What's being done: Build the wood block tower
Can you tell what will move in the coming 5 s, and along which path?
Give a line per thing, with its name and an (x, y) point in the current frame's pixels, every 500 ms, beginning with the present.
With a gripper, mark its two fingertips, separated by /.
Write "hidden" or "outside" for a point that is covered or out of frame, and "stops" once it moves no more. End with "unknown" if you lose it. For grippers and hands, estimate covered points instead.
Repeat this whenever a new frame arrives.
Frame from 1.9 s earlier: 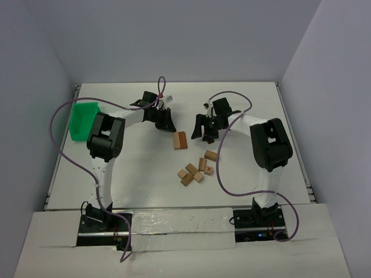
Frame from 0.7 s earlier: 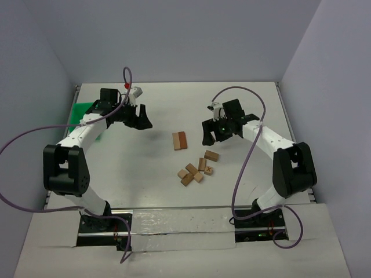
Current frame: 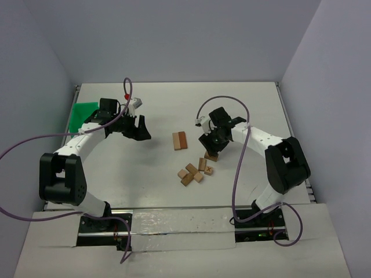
tan rectangular wood block: (212, 156) (212, 156) (210, 156) (210, 156) (209, 156) (209, 156) (209, 156) (208, 156) (208, 156) (203, 145) (189, 134)
left gripper: (140, 141)/(151, 138) (140, 140)/(152, 137) (140, 140)/(152, 137) (140, 141)/(152, 139) (141, 144)/(153, 142) (142, 147)/(154, 145) (142, 148)/(155, 147) (142, 150)/(155, 149) (142, 152)/(155, 152) (141, 153)/(153, 152) (137, 149)/(150, 148)
right gripper: (209, 155)/(216, 153) (209, 158)/(216, 155) (208, 156)/(215, 154) (204, 158)/(216, 154) (204, 156)/(222, 159) (208, 155)/(227, 162) (212, 159)/(230, 159) (211, 161)/(229, 158) (208, 160)/(221, 157) (202, 148)/(209, 144) (187, 135)/(195, 134)

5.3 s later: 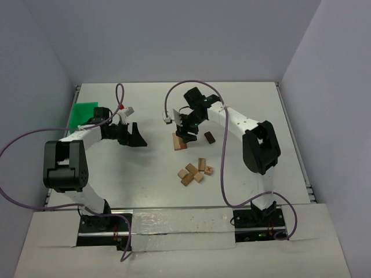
left gripper: (134, 147)/(147, 145) (132, 145)/(145, 143) (132, 145)/(145, 144) (132, 145)/(144, 144) (131, 145)/(144, 144) (128, 144)/(141, 141) (125, 142)/(139, 138) stops
right gripper: (178, 138)/(186, 138) (176, 138)/(185, 140) (176, 138)/(185, 140) (176, 138)/(185, 140) (173, 140)/(192, 142) (183, 151)/(203, 152) (194, 163)/(215, 163) (193, 168)/(212, 165) (191, 174)/(209, 167) (193, 180)/(211, 171) (194, 182)/(212, 173)

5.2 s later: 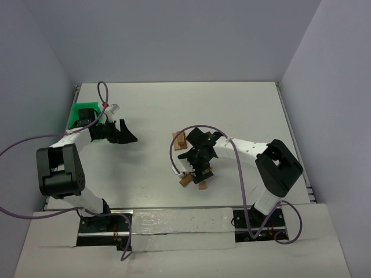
tan rectangular wood block: (192, 169) (192, 169) (191, 169) (189, 161) (187, 153) (182, 131) (181, 132) (180, 133) stops
right gripper: (194, 182)/(213, 174) (192, 180)/(208, 172) (189, 174)/(197, 169) (186, 167)/(195, 161) (183, 159)/(192, 153) (178, 135)/(187, 133) (176, 134)/(186, 133) (175, 135)/(185, 136) (175, 136)/(185, 137) (173, 137)/(188, 139) (170, 136)/(190, 138)

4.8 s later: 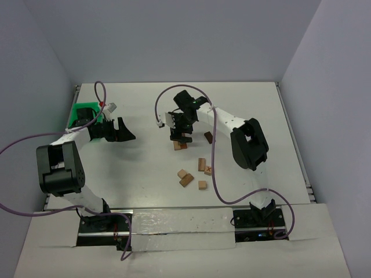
tan rectangular wood block: (186, 180) (186, 180) (186, 180) hidden hidden hidden hidden (179, 150) (171, 124) (174, 127) (179, 131)
left gripper: (122, 142)/(136, 138) (121, 140)/(135, 135) (148, 143)/(165, 140) (164, 159)/(179, 153) (177, 177)/(190, 167) (183, 186)/(194, 175) (182, 181)/(189, 173) (176, 155)/(183, 149) (165, 129)/(175, 125) (169, 132)/(179, 129) (174, 136)/(183, 132)
right gripper: (170, 138)/(191, 140) (168, 131)/(189, 135) (198, 134)/(214, 137) (212, 141)/(226, 145) (222, 149)/(236, 152) (227, 152)/(240, 156) (227, 153)/(240, 156) (226, 150)/(240, 154) (225, 145)/(238, 150) stops

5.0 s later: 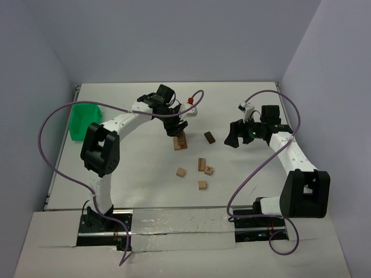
left gripper: (174, 136)/(183, 132) (174, 138)/(184, 133) (175, 139)/(184, 134) (176, 140)/(185, 134) (176, 140)/(185, 134) (175, 141)/(188, 132) (154, 129)/(170, 122) (137, 133)/(154, 128) stops
right gripper: (224, 143)/(237, 147) (224, 143)/(237, 147) (224, 143)/(237, 147) (224, 143)/(237, 147) (224, 143)/(237, 147) (224, 143)/(237, 147) (214, 150)/(227, 153) (195, 153)/(214, 166) (192, 163)/(213, 171) (190, 166)/(211, 173) (196, 166)/(206, 168)

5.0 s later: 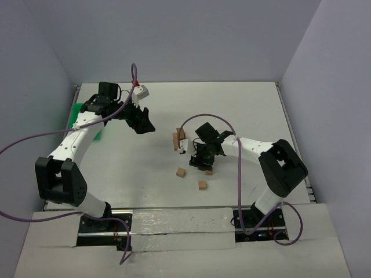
tan wood arch block: (201, 164) (201, 155) (194, 126) (179, 99) (173, 88) stops
left gripper: (139, 134)/(155, 130) (139, 134)/(155, 130) (138, 134)/(155, 130) (133, 126)/(148, 120) (137, 115)/(150, 110) (148, 104)/(159, 99) (159, 93)/(167, 88) (164, 90)/(170, 86) (168, 94)/(172, 91) (170, 94)/(173, 91) (172, 91)/(175, 86)
right gripper: (196, 166)/(206, 168) (196, 157)/(206, 159) (190, 128)/(199, 130) (190, 124)/(199, 129) (194, 123)/(204, 129) (202, 126)/(212, 129) (209, 128)/(220, 130) (211, 129)/(222, 130) (211, 131)/(223, 132) stops

